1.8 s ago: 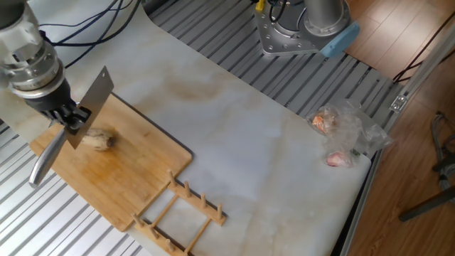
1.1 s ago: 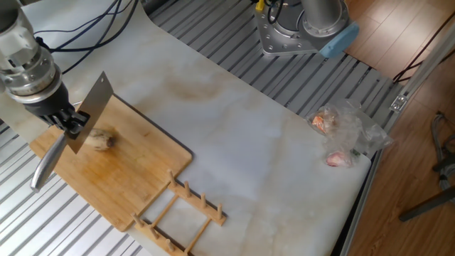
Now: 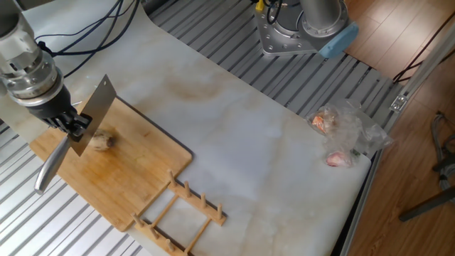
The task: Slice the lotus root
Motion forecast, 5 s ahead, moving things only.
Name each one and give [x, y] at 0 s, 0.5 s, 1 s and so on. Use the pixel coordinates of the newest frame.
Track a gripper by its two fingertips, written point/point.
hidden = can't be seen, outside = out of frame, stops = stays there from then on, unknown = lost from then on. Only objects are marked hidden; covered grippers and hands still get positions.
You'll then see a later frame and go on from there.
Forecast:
steel cleaver: [81, 130] [81, 129] [83, 123] [84, 122] [86, 119] [86, 119] [87, 120] [87, 120] [89, 122] [89, 122] [85, 121]
gripper: [79, 138]/[79, 138] [80, 135]/[79, 135] [81, 131]/[81, 131] [84, 129]/[83, 129] [86, 127]/[85, 127] [86, 128]/[85, 128] [86, 129]/[85, 129] [85, 131]/[85, 130] [85, 132]/[84, 132] [83, 134]/[82, 133] [78, 131]/[77, 131]

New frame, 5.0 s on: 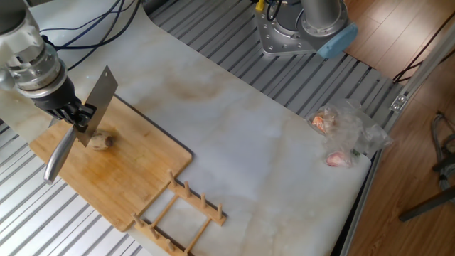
steel cleaver: [85, 121] [88, 122] [87, 123] [85, 124] [80, 126] [80, 126] [75, 127] stops
lotus root: [92, 138] [95, 139] [93, 139] [91, 140] [86, 142] [86, 142] [80, 142] stops
gripper: [78, 131]/[77, 131] [78, 132]/[77, 132] [77, 131]/[77, 131] [78, 133]/[77, 133] [76, 134]/[75, 134] [76, 135]/[75, 134] [74, 137]/[74, 137] [74, 137]/[73, 137] [75, 139]/[74, 139] [75, 138]/[75, 137] [75, 141]/[75, 141]

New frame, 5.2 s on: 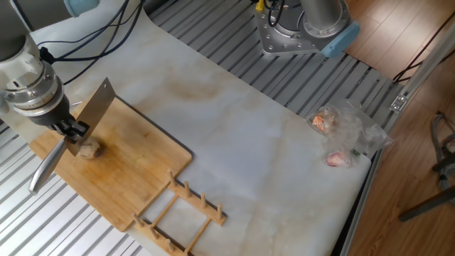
steel cleaver: [76, 130] [77, 131] [79, 133] [81, 134] [81, 134] [81, 134] [81, 135] [81, 135] [81, 140] [82, 143] [83, 146]
lotus root: [81, 144] [82, 145] [85, 147] [87, 148] [87, 148] [87, 148] [87, 148] [87, 148] [85, 150] [85, 152] [86, 153]
gripper: [76, 142]/[75, 141] [76, 140]/[75, 140] [80, 142]/[80, 142] [80, 144]/[80, 143] [80, 144]/[79, 143] [80, 145]/[79, 145] [80, 146]/[80, 145] [80, 147]/[80, 147] [79, 148]/[79, 148] [80, 154]/[80, 154] [83, 158]/[83, 158]

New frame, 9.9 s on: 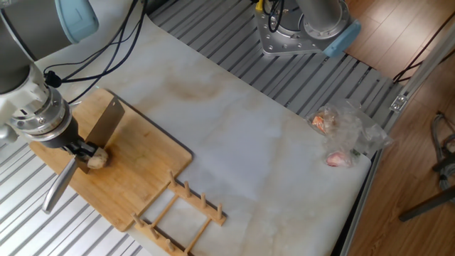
steel cleaver: [87, 151] [87, 150] [87, 150] [86, 149] [84, 154] [84, 155] [79, 162] [78, 163] [79, 158] [81, 148] [82, 137]
gripper: [86, 159]/[86, 158] [86, 157]/[85, 156] [87, 158]/[86, 158] [85, 155]/[84, 154] [84, 160]/[84, 160] [81, 165]/[81, 165] [79, 172]/[78, 172] [79, 174]/[79, 173] [79, 166]/[78, 166] [81, 156]/[80, 156] [81, 143]/[81, 143]

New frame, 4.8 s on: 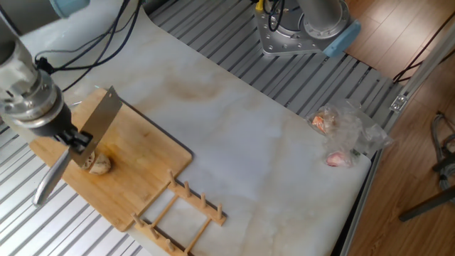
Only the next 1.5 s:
steel cleaver: [81, 142] [83, 131] [81, 130] [75, 130]
gripper: [81, 150]/[80, 150] [82, 138]/[82, 138] [80, 137]/[79, 137] [73, 137]/[72, 137]

